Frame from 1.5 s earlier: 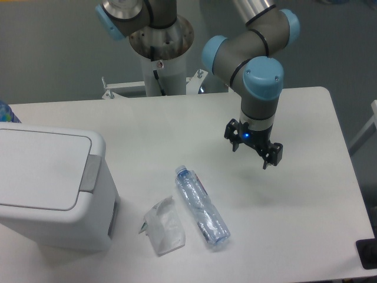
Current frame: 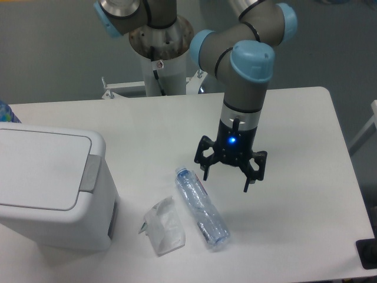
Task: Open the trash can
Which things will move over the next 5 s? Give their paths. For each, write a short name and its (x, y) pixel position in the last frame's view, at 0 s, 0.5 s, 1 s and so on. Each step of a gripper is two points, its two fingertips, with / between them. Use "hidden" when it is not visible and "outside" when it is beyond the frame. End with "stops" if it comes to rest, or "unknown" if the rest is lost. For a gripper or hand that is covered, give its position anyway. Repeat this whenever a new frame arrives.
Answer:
gripper: (244, 189)/(208, 178) (231, 194)/(188, 184) (191, 200)/(144, 189) (141, 199)/(91, 184) (128, 199)/(79, 185) (139, 191)/(93, 181) (138, 184)/(93, 172) (138, 186)/(93, 174) stops

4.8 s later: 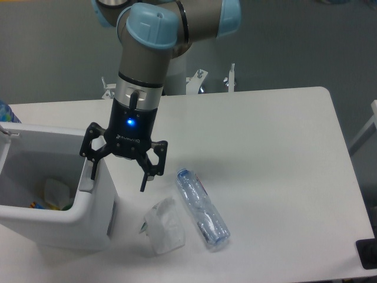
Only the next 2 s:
gripper: (141, 188)/(95, 177) (147, 190)/(101, 179) (242, 193)/(197, 186) (291, 184)/(250, 177) (288, 180)/(251, 168)

